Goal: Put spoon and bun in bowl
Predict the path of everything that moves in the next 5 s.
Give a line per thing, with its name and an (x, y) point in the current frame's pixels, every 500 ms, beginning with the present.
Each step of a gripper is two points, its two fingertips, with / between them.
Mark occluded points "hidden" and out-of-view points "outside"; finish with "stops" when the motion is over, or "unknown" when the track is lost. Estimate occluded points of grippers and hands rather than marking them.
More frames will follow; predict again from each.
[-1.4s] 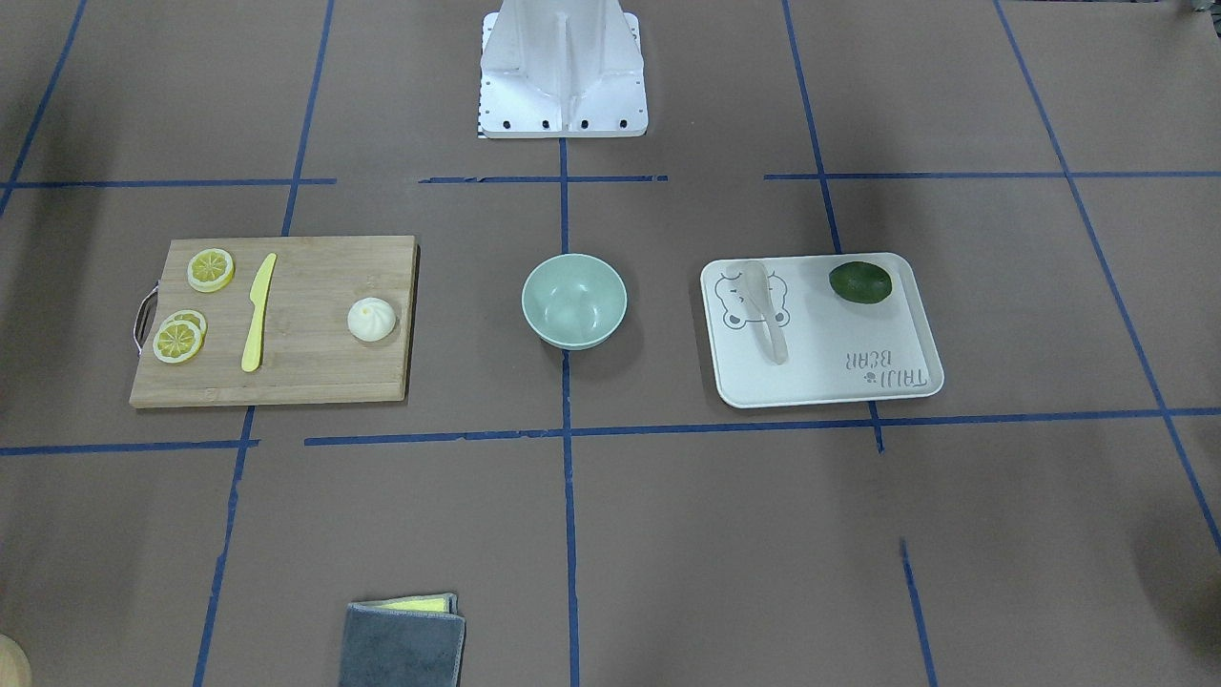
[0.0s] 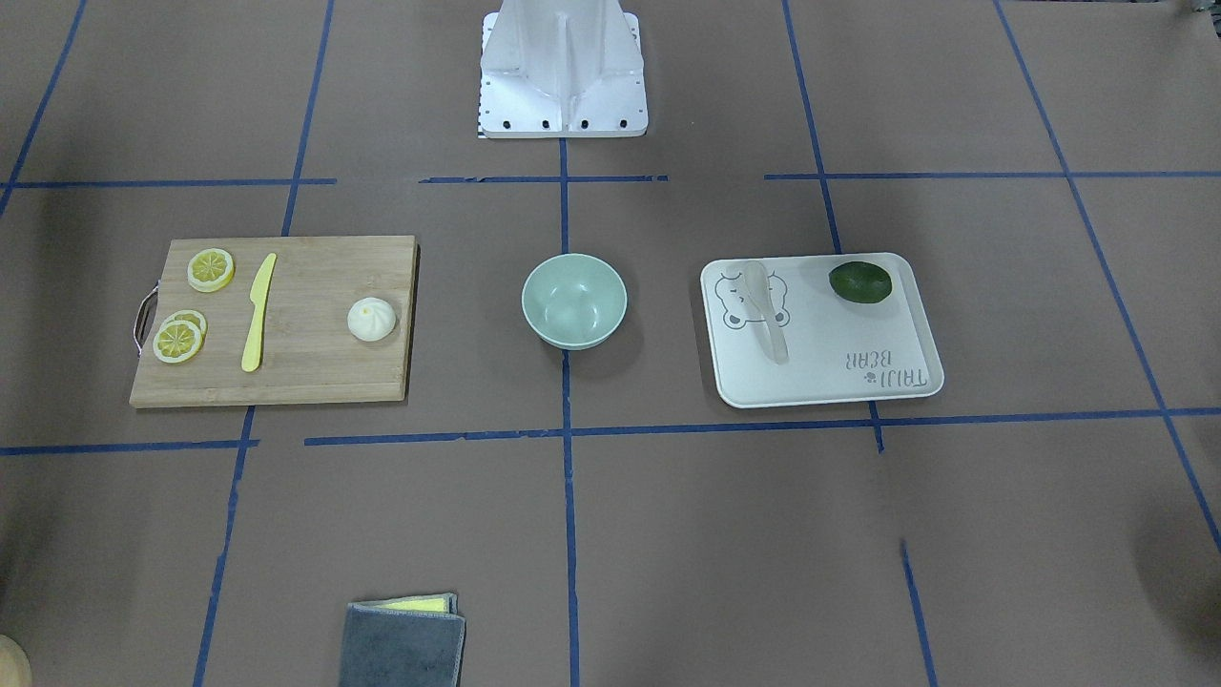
white spoon: (767, 309) (767, 309) (767, 309) (767, 309) (767, 309) (767, 309) (767, 309) (766, 309) (749, 307) (709, 312) (653, 315)
robot's left gripper: outside (1219, 358)/(1116, 312) (984, 347)/(903, 322) (836, 325)/(786, 328) (791, 332)/(760, 338) (793, 335)/(762, 340) (784, 329)/(753, 334) (776, 328)/(759, 331) (763, 323)/(753, 324) (719, 329)/(709, 332) (646, 338)/(636, 342)

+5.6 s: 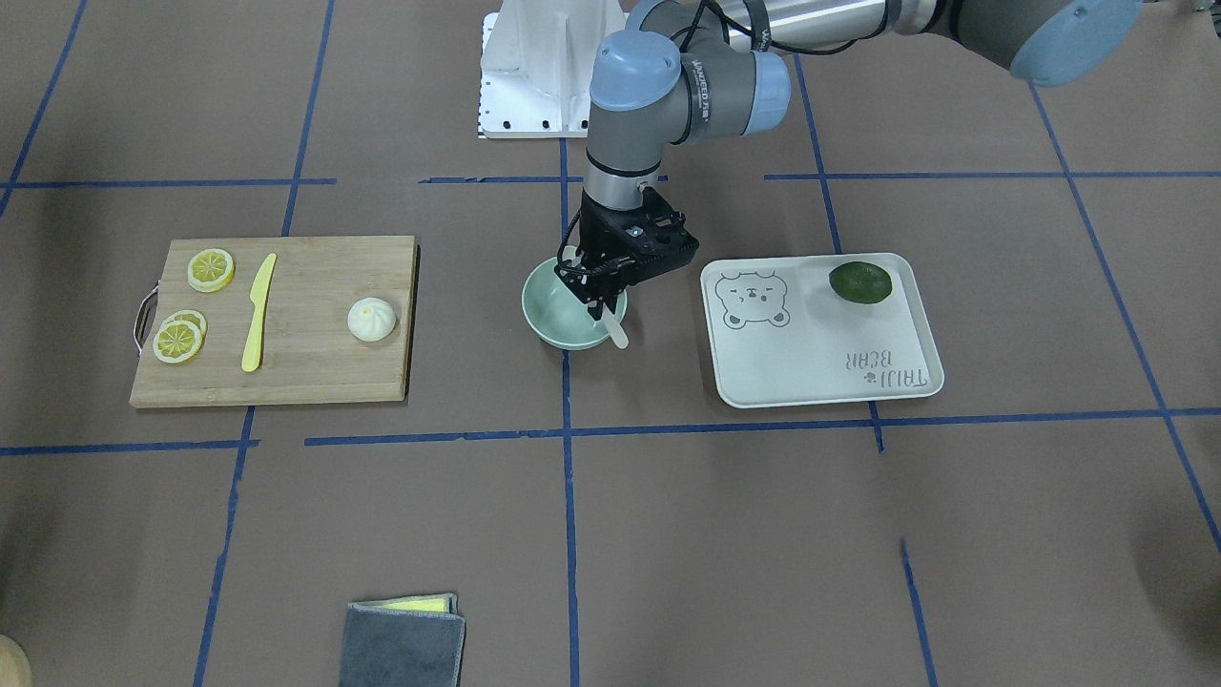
white round bun: (372, 319) (372, 319) (372, 319) (372, 319) (372, 319) (372, 319) (372, 319) (376, 318) (419, 311) (463, 304) (515, 304)
robot's left gripper: (606, 313)/(595, 317) (641, 291)/(584, 300) (799, 302)/(723, 292) (1143, 354)/(1048, 325) outside outside stops
robot's right gripper: outside outside outside (77, 244)/outside (219, 236)/(140, 264) (339, 269)/(261, 286) (386, 307)/(315, 324) (395, 315)/(340, 328) (381, 322)/(375, 323) (467, 305)/(461, 306) (555, 302)/(551, 302)

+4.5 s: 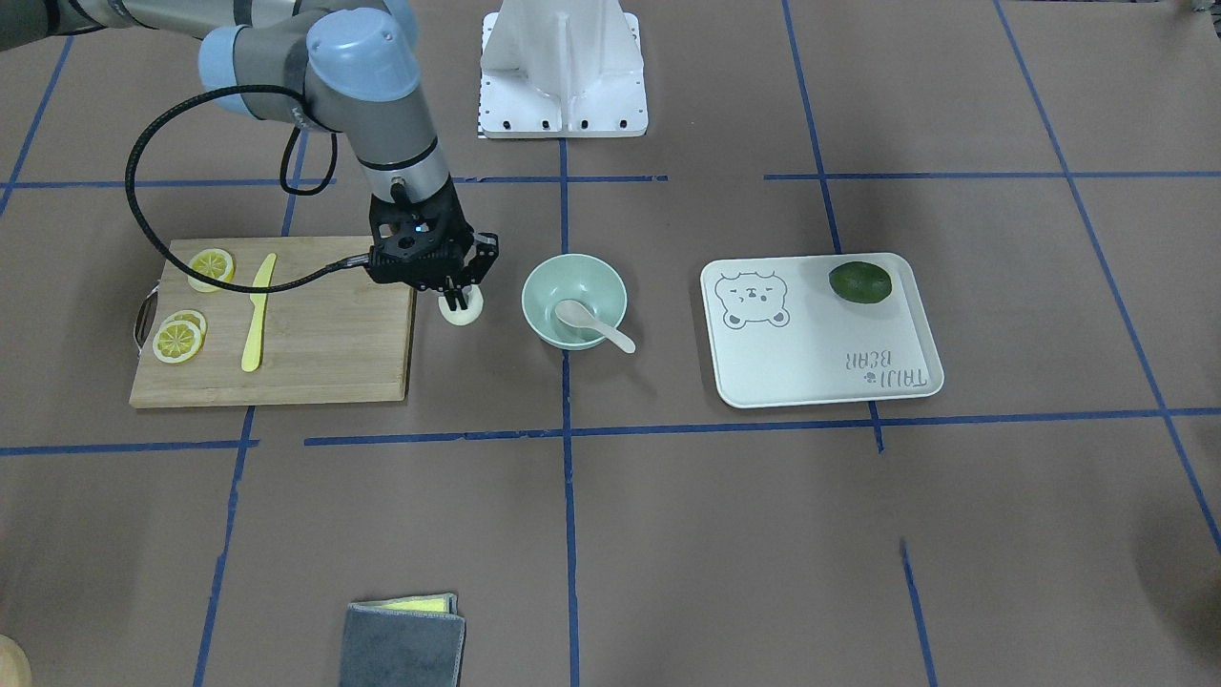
white round bun: (460, 303) (512, 304) (564, 305) stops
robot's right gripper: (461, 307)/(455, 308) (551, 301)/(547, 301) (569, 306)/(560, 306) (586, 307)/(533, 309) (473, 356)/(391, 369) (174, 403)/(70, 437) outside outside outside outside outside

